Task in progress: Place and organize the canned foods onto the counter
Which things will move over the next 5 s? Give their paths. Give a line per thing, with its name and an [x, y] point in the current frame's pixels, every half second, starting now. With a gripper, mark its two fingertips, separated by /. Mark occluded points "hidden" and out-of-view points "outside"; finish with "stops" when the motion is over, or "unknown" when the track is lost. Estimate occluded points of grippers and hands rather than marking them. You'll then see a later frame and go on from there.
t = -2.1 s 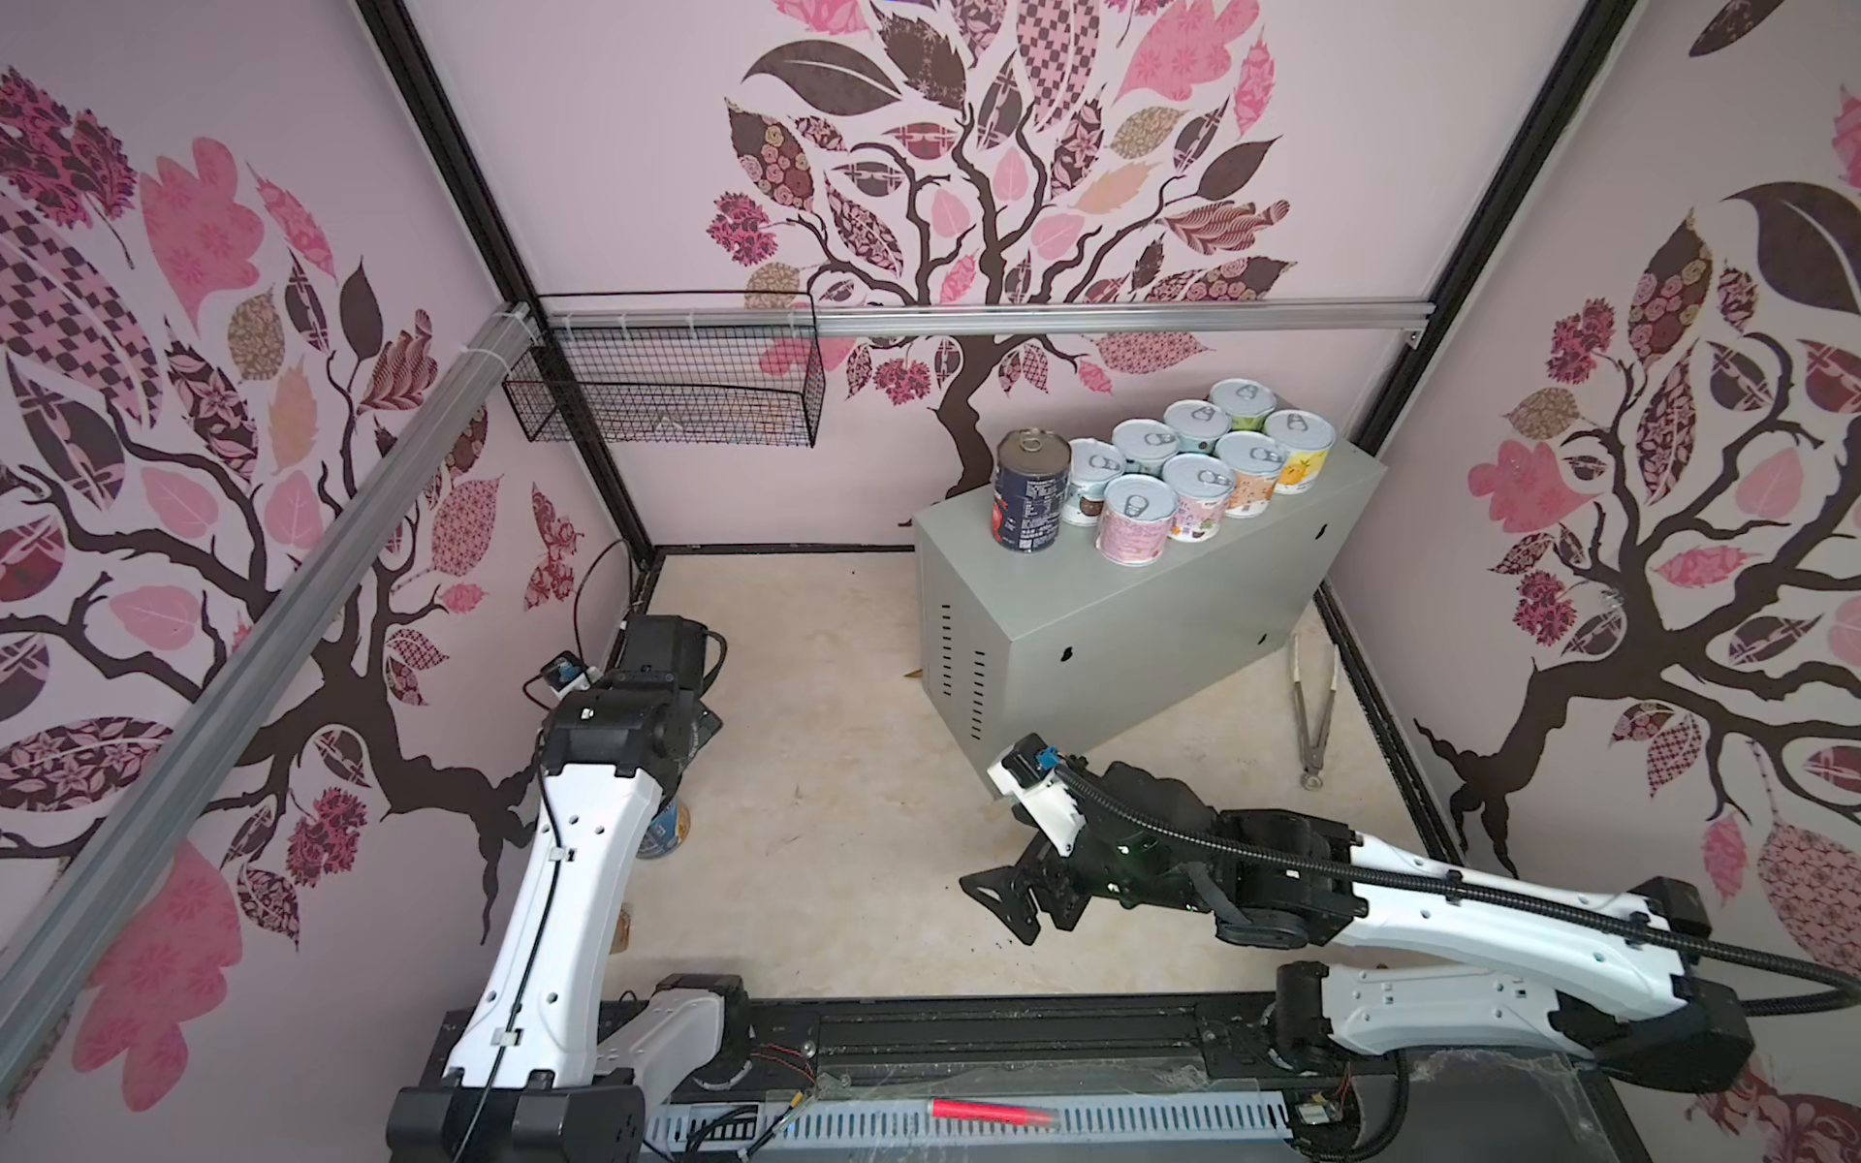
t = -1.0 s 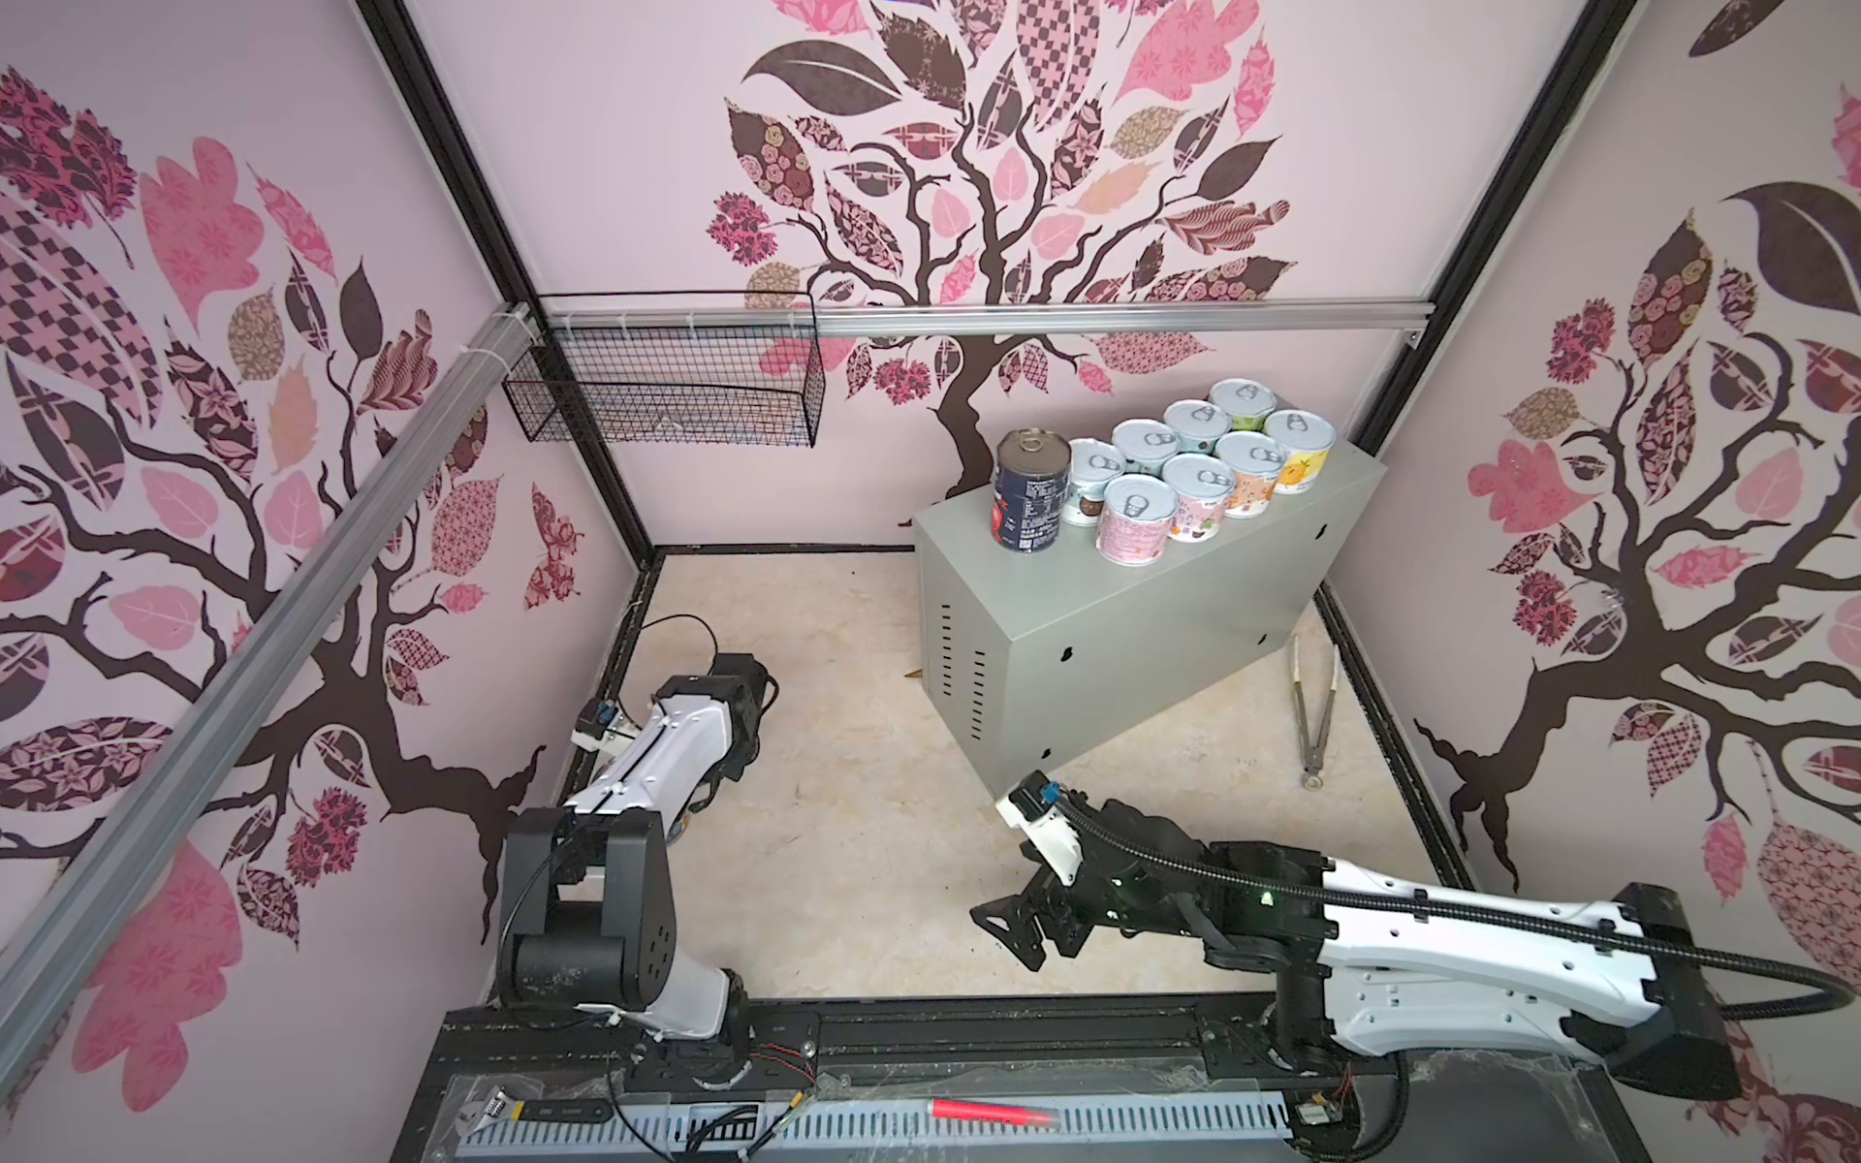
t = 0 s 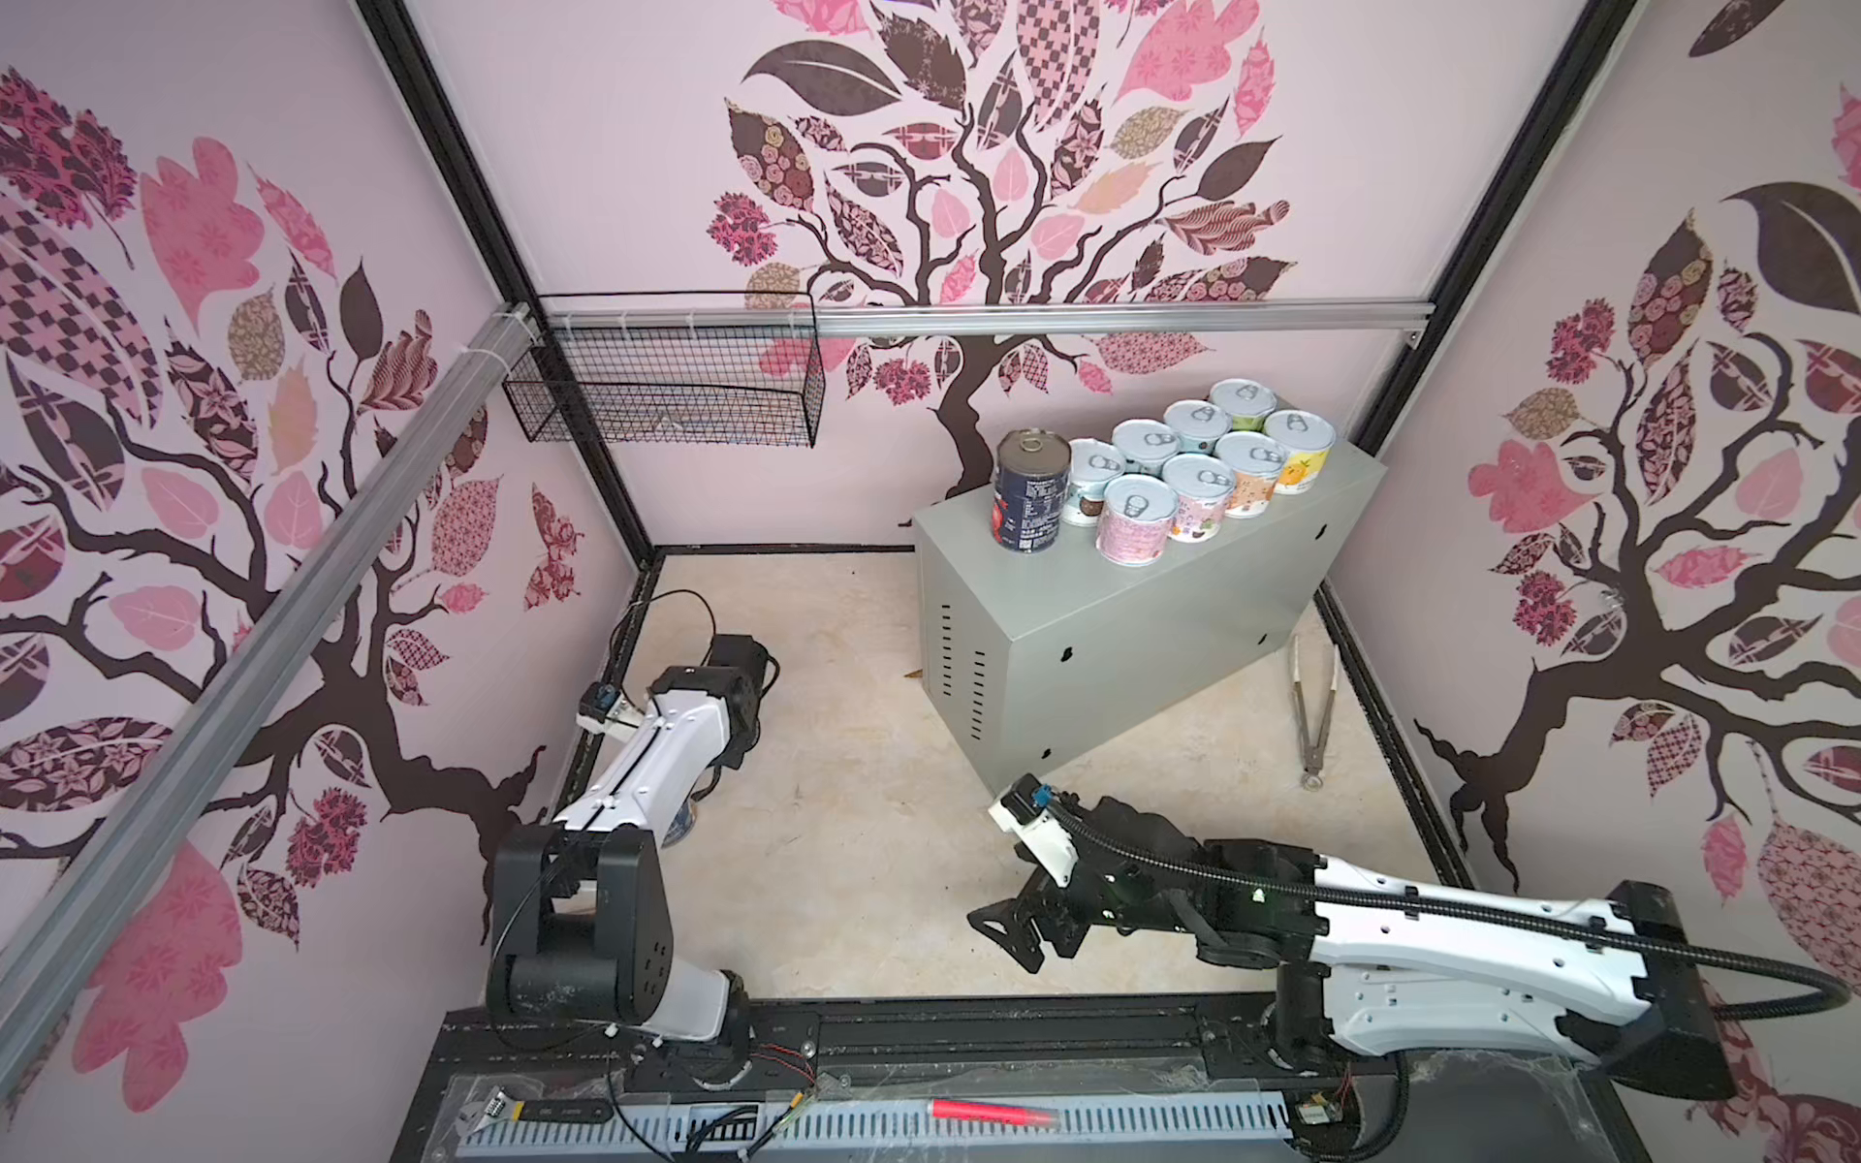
blue soup can: [663, 811] [663, 811] [663, 811] [669, 823] [666, 820] [666, 820] [666, 820] [666, 817] [672, 817] [739, 788] [820, 770]
robot's left gripper: [613, 805]/[653, 740] [620, 799]/[660, 736] [605, 809]/[643, 744] [599, 811]/[639, 747] [612, 817]/[654, 751] [615, 833]/[656, 766] [620, 839]/[659, 774] [621, 837]/[655, 779] [626, 828]/[667, 775] [692, 777]/[756, 746] [780, 745]/[852, 742]
robot's right gripper: [971, 919]/[1016, 852] [970, 919]/[1015, 853] [968, 922]/[1013, 856] [968, 921]/[1013, 855] [970, 927]/[1015, 861] [981, 937]/[1026, 873] [981, 936]/[1026, 873] [980, 937]/[1026, 874] [982, 936]/[1027, 874] [1005, 944]/[1042, 876] [997, 943]/[1028, 868]

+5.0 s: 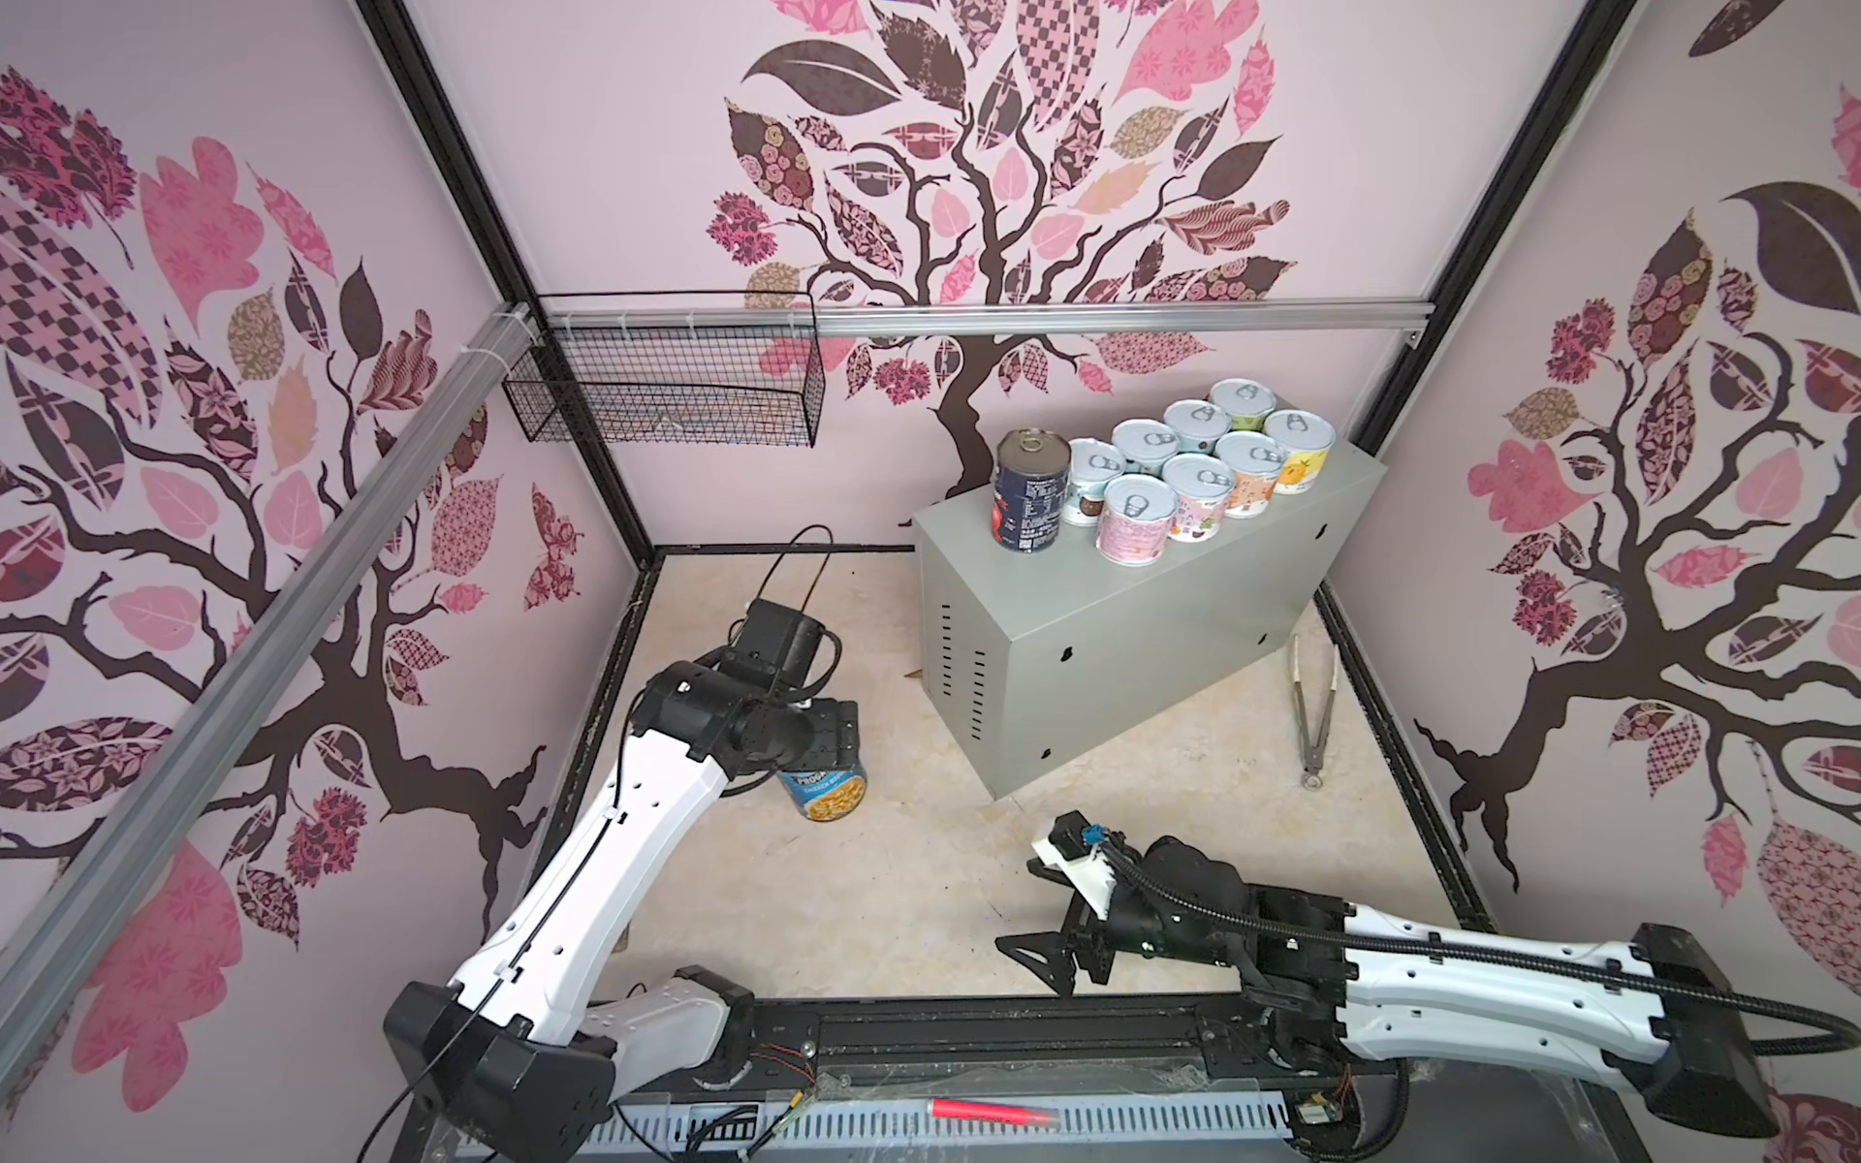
blue soup can: [820, 770] [890, 761] [923, 764] [939, 770] [948, 773] [948, 773] [951, 779] [958, 765] [976, 686] [1043, 579] [1084, 526]
robot's left gripper: [780, 745]/[852, 742] [862, 717]/[931, 735] [884, 720]/[952, 741] [910, 725]/[976, 749] [920, 725]/[986, 749] [920, 721]/[988, 747] [892, 643]/[978, 670] [774, 651]/[867, 657] [758, 709]/[841, 697] [787, 718]/[864, 708] [794, 716]/[870, 710]
robot's right gripper: [997, 943]/[1028, 868] [962, 899]/[993, 819] [935, 840]/[967, 761] [913, 805]/[947, 726] [912, 795]/[942, 725] [914, 792]/[943, 723] [926, 822]/[956, 761] [933, 814]/[967, 753] [939, 725]/[983, 652] [1019, 588]/[1085, 544] [1039, 534]/[1110, 509]

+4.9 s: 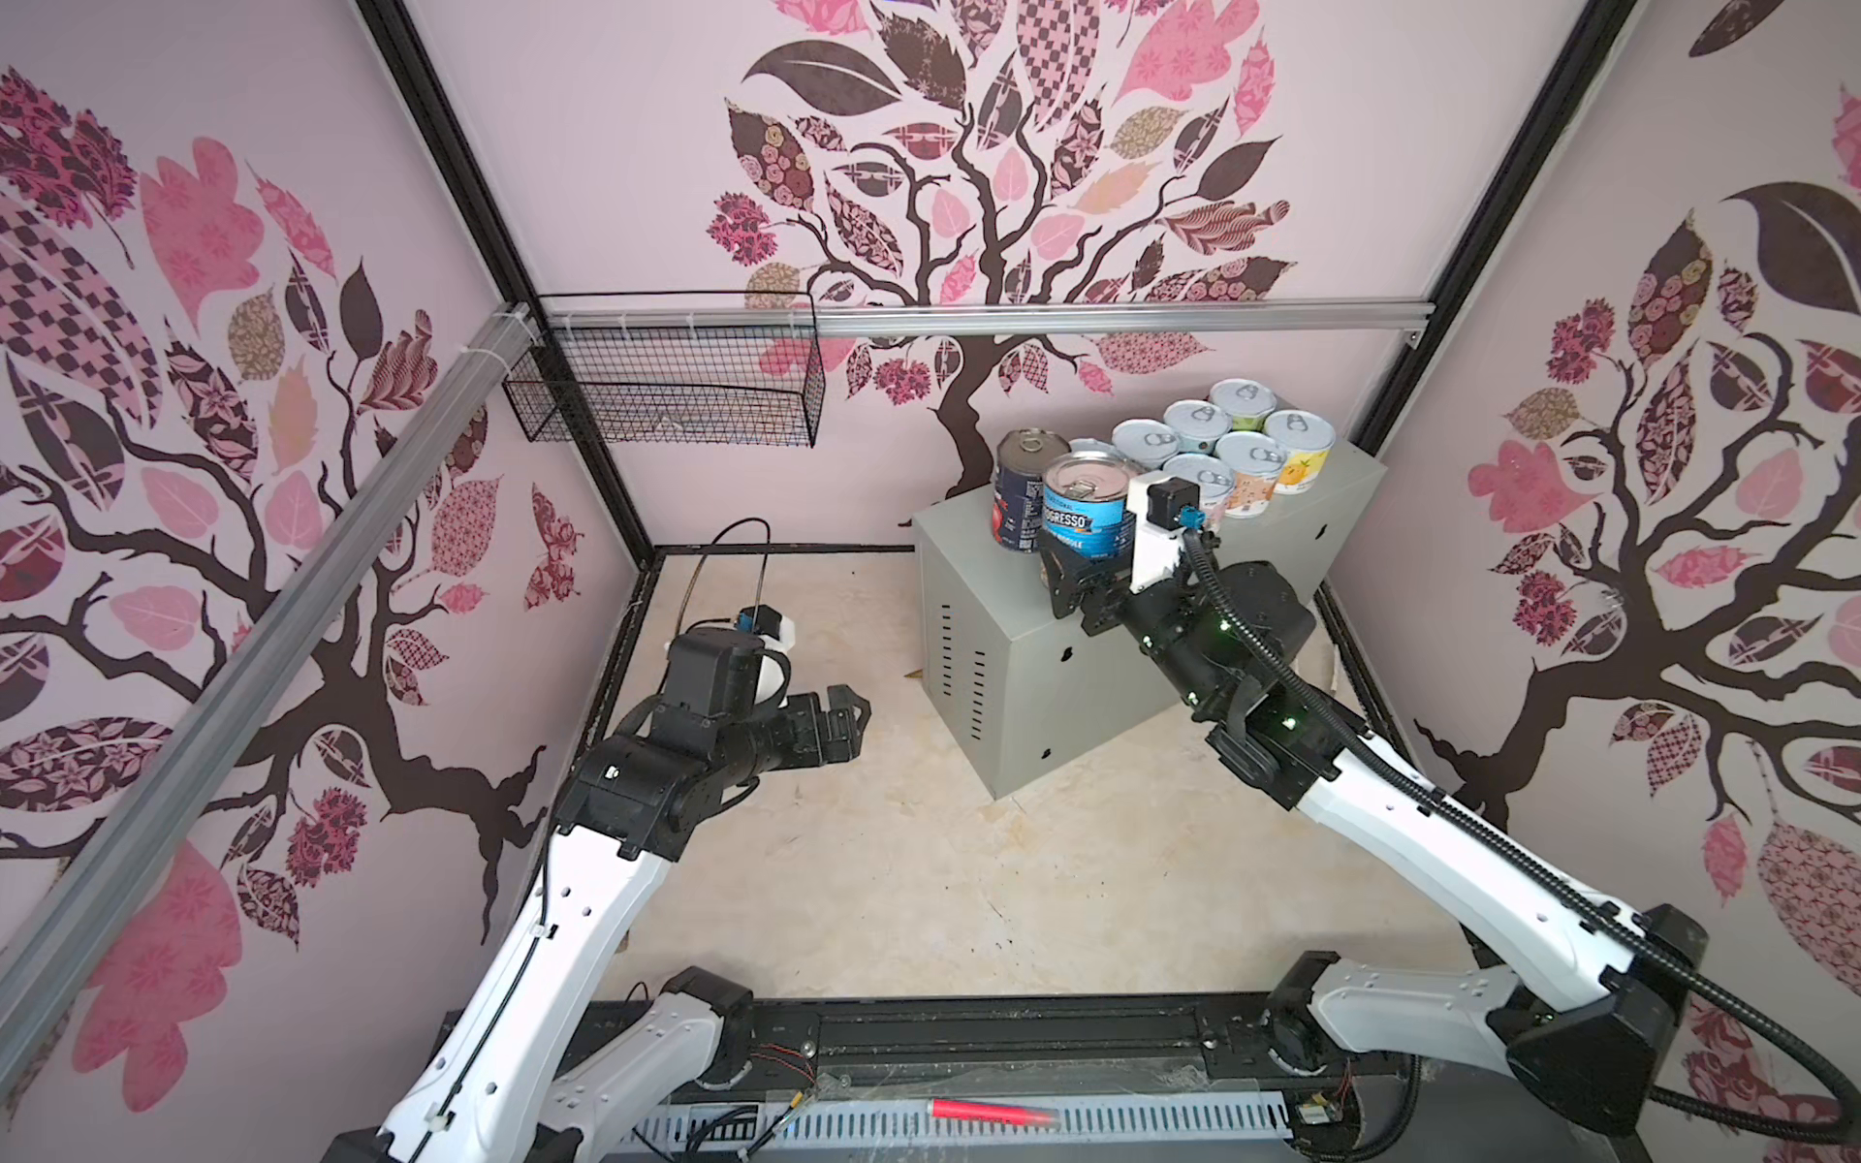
robot's left gripper: [792, 717]/[869, 711] [797, 727]/[871, 722] [800, 728]/[874, 722] [801, 729]/[875, 722] [802, 731]/[875, 724] [797, 722]/[871, 715] [801, 695]/[871, 695] [915, 627]/[946, 633] [982, 592]/[1011, 596] [1004, 581]/[1031, 584] [1012, 577]/[1039, 579]
robot's right gripper: [1042, 531]/[1116, 505] [1029, 540]/[1099, 517] [1026, 538]/[1096, 515] [1024, 537]/[1099, 511] [1026, 518]/[1106, 489] [1037, 496]/[1121, 464] [1153, 446]/[1241, 410] [1195, 525]/[1237, 509] [1105, 599]/[1133, 586] [1090, 592]/[1114, 584] [1079, 588]/[1101, 582]

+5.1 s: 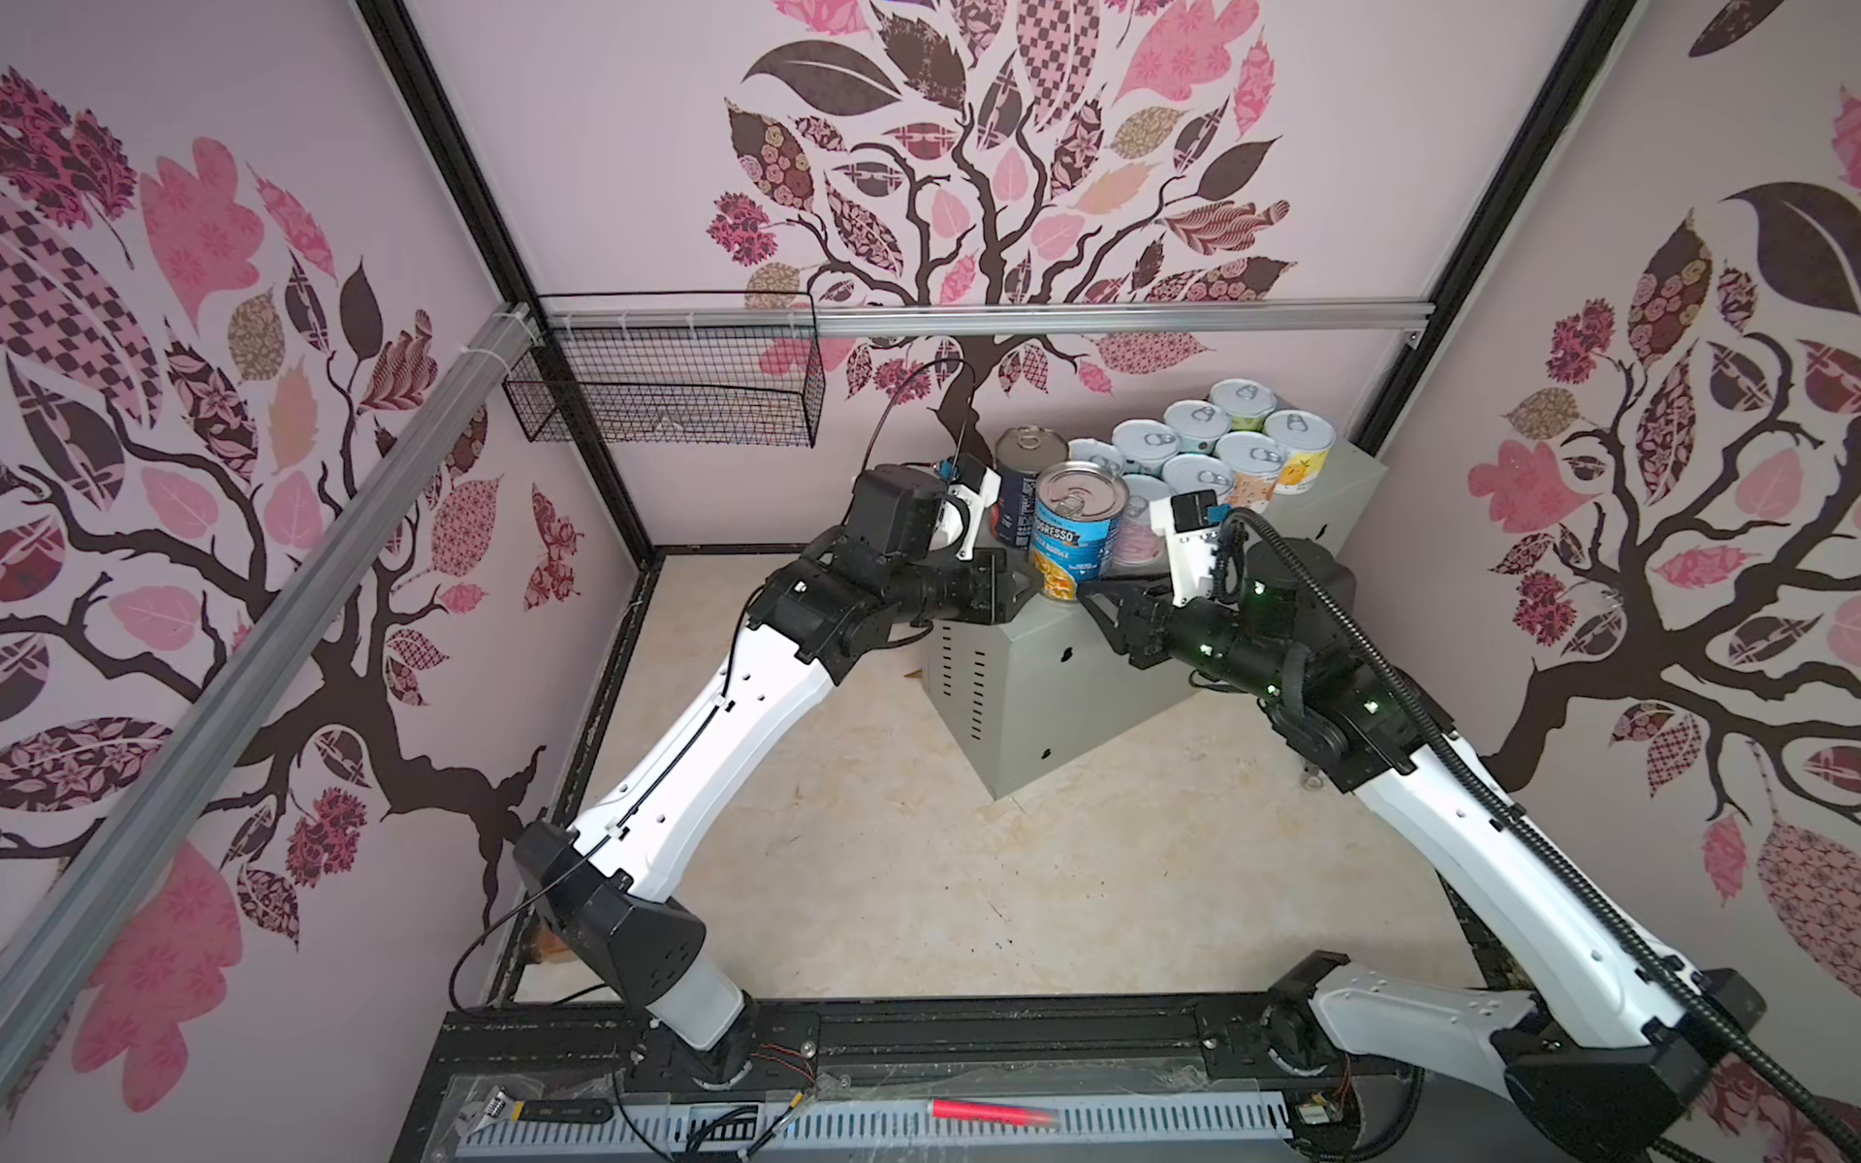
robot's left gripper: [1012, 577]/[1039, 579] [947, 570]/[987, 575] [825, 697]/[893, 702] [757, 749]/[829, 729] [685, 765]/[754, 735] [685, 738]/[752, 718] [689, 704]/[755, 686] [698, 707]/[767, 691] [675, 732]/[746, 707] [692, 701]/[761, 686] [700, 703]/[770, 691]
robot's right gripper: [1078, 588]/[1101, 582] [1110, 597]/[1140, 588] [1139, 717]/[1193, 710] [1184, 743]/[1261, 753] [1200, 733]/[1282, 751] [1245, 716]/[1320, 750] [1252, 686]/[1324, 720] [1252, 709]/[1323, 743] [1194, 727]/[1271, 734] [1197, 699]/[1272, 708] [1201, 690]/[1272, 702]

